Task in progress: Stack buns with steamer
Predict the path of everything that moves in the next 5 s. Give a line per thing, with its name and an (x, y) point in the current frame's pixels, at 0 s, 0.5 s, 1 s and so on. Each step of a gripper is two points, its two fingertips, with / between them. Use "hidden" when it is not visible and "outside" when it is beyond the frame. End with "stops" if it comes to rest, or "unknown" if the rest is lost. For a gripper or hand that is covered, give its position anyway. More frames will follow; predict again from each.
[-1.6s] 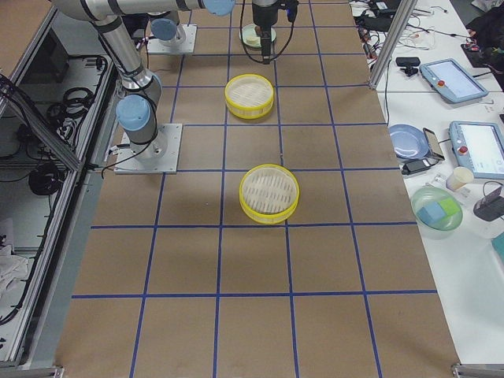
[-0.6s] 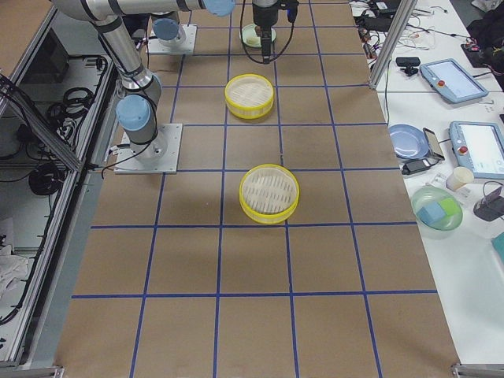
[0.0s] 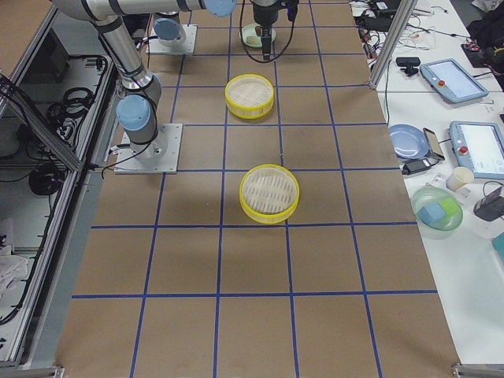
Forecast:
yellow steamer tray: (269, 194) (269, 194) (269, 194) (269, 194) (269, 194) (269, 194) (269, 194) (269, 194) (268, 193) (266, 191) (265, 163)
white bun: (254, 38) (254, 38) (254, 38) (254, 38) hidden hidden hidden hidden (248, 82) (249, 85) hidden
robot's left gripper: (268, 22)/(265, 30) (259, 29)/(255, 35) (258, 36)/(255, 40) (256, 38)/(254, 41) (260, 33)/(260, 33) (266, 19)/(266, 19) (264, 37)/(264, 37) (254, 68)/(254, 68) (250, 77)/(250, 77) (250, 78)/(250, 78) (255, 71)/(256, 75)
robot's right gripper: (267, 43)/(267, 60) (268, 43)/(268, 60) (269, 46)/(268, 63) (265, 57)/(263, 72) (262, 65)/(262, 80) (262, 91)/(262, 108) (264, 145)/(265, 164) (265, 192)/(268, 212) (269, 215)/(272, 227) (272, 221)/(272, 223) (272, 185)/(273, 187)

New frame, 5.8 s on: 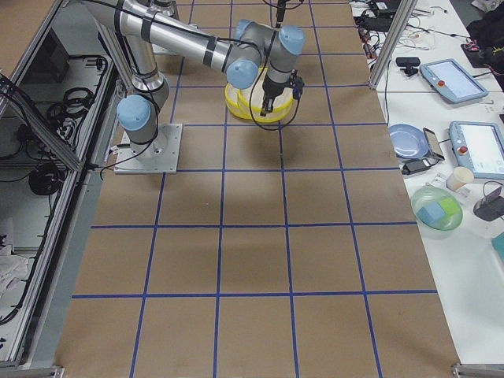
yellow steamer tray: (265, 98) (259, 88) (255, 84) (253, 85) (250, 87) stops
robot's left gripper: (278, 19)/(277, 29) (270, 17)/(270, 25) (262, 21)/(263, 29) (261, 25)/(264, 32) (262, 29)/(264, 36) (267, 30)/(267, 31) (277, 18)/(277, 19) (275, 24)/(276, 25) (261, 51)/(262, 51) (251, 66)/(252, 67) (251, 60)/(254, 66)
robot's right gripper: (262, 113)/(262, 115) (257, 96)/(257, 97) (251, 98)/(251, 99) (249, 99)/(249, 101) (248, 100)/(248, 101) (247, 101)/(247, 103) (246, 99)/(246, 104) (262, 69)/(261, 83) (266, 33)/(264, 47) (264, 25)/(262, 40) (270, 22)/(267, 38)

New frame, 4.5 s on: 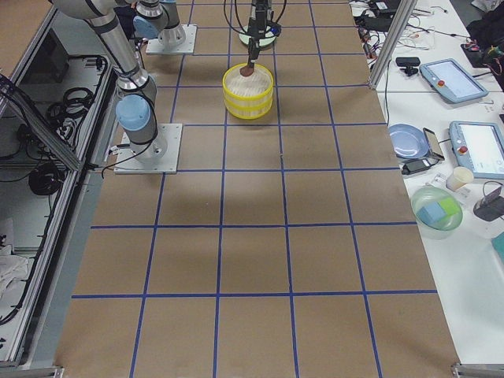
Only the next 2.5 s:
brown bun: (247, 71) (249, 80) (252, 88) stops
robot's left gripper: (251, 66)/(251, 67) (251, 60)/(254, 66) (268, 28)/(270, 38) outside outside outside

